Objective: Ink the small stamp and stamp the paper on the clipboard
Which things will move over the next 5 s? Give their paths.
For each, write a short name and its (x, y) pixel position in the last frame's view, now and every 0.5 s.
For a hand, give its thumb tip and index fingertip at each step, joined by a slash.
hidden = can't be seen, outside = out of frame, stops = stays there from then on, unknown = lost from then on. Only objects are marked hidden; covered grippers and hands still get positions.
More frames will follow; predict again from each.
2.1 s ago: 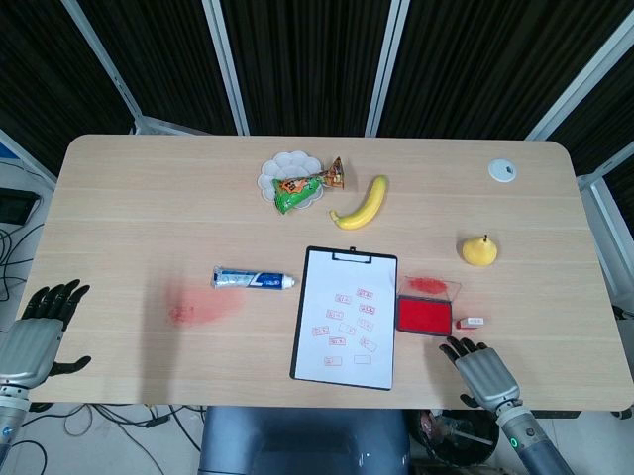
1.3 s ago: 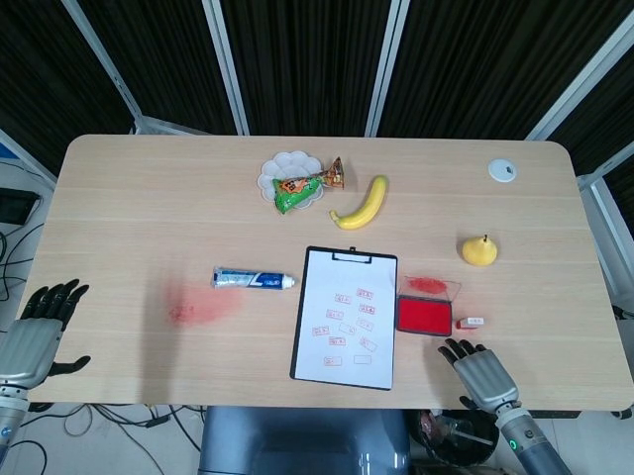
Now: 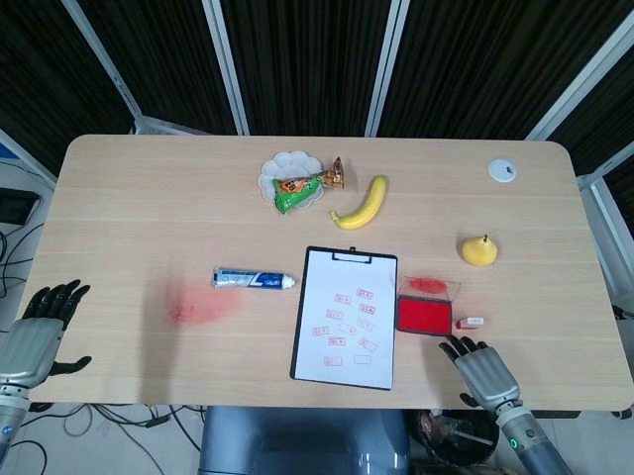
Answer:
small white and red stamp: (471, 323) (471, 323) (471, 323) (471, 323) (471, 323) (472, 323) (471, 322) (471, 322) (470, 321) (469, 321) (458, 321)
right robot hand: (462, 395)/(440, 344) (456, 353)/(447, 301) (456, 343)/(449, 301) (458, 336)/(453, 307) (463, 332)/(461, 313) (466, 330)/(466, 316) (466, 329)/(466, 316) (467, 328)/(467, 316) (467, 327)/(467, 315) (465, 327)/(466, 315) (454, 327)/(454, 314)

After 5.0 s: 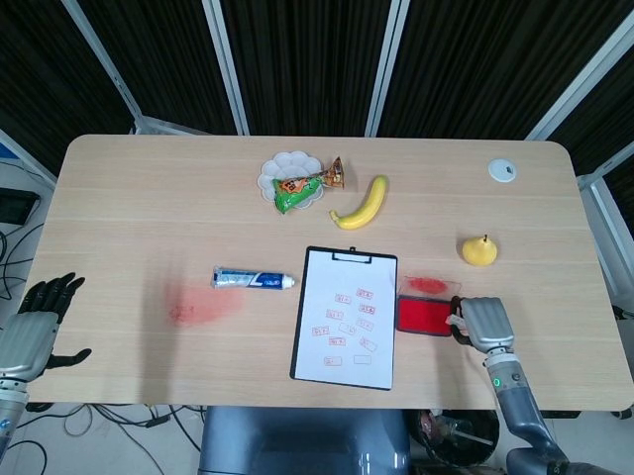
small white and red stamp: (458, 321) (427, 313) (423, 317) (422, 318) (419, 311) (418, 312) (417, 313) (396, 313) (364, 323) (340, 334) (326, 344)
right robot hand: (454, 327)/(454, 314) (423, 318)/(424, 305) (420, 322)/(421, 309) (419, 323)/(420, 311) (415, 316)/(417, 303) (415, 317)/(416, 304) (413, 318)/(415, 305) (393, 319)/(394, 306) (361, 329)/(360, 315) (337, 340)/(336, 327) (323, 350)/(321, 336)

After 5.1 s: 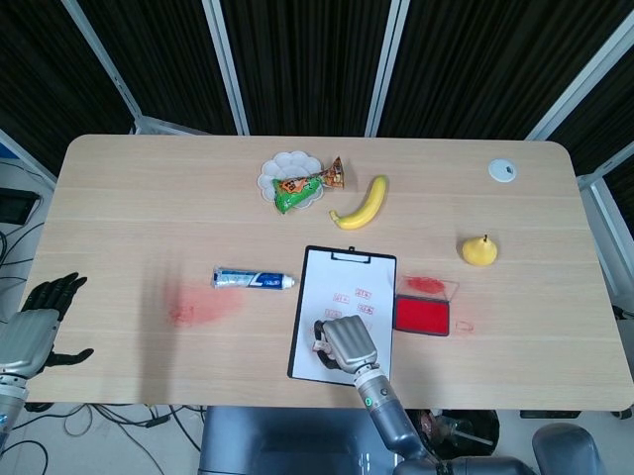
small white and red stamp: (323, 346) (316, 346) (315, 344) (315, 345) (315, 345) (315, 345) (315, 346) (314, 346) (314, 346) (316, 342) (323, 325)
right robot hand: (320, 352)/(318, 338) (312, 352)/(310, 338) (311, 350)/(309, 336) (310, 351)/(308, 337) (310, 351)/(308, 337) (310, 351)/(308, 337) (310, 351)/(308, 338) (309, 351)/(308, 338) (309, 352)/(308, 338) (311, 348)/(310, 334) (319, 331)/(318, 317)

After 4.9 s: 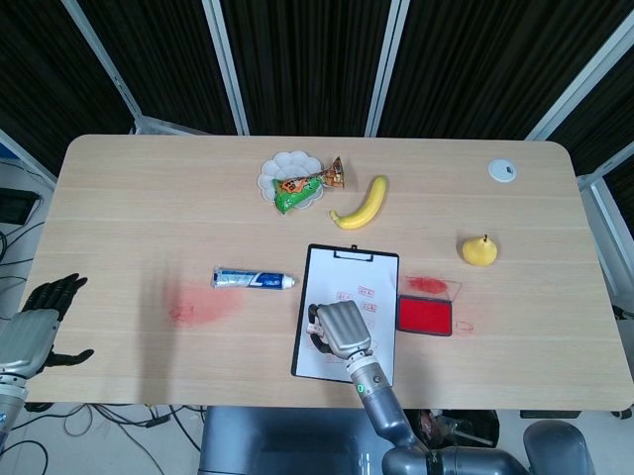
small white and red stamp: (317, 330) (347, 308) (427, 306) (464, 320) (486, 327) (479, 326) (477, 326) (479, 327) (481, 328) (485, 333) (483, 335)
right robot hand: (313, 335)/(312, 322) (344, 314)/(343, 299) (423, 313)/(424, 297) (460, 326)/(462, 311) (481, 332)/(485, 318) (475, 332)/(479, 317) (473, 332)/(478, 317) (475, 332)/(480, 318) (477, 332)/(482, 319) (479, 337)/(486, 325) (478, 339)/(486, 330)

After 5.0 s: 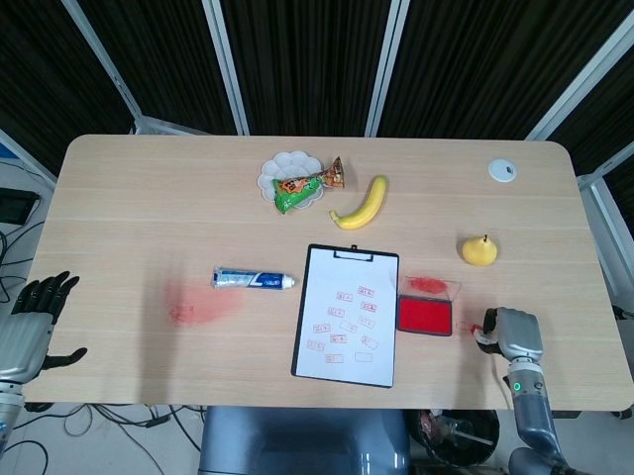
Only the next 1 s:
right robot hand: (478, 339)/(486, 330) (477, 340)/(481, 326) (475, 341)/(478, 314)

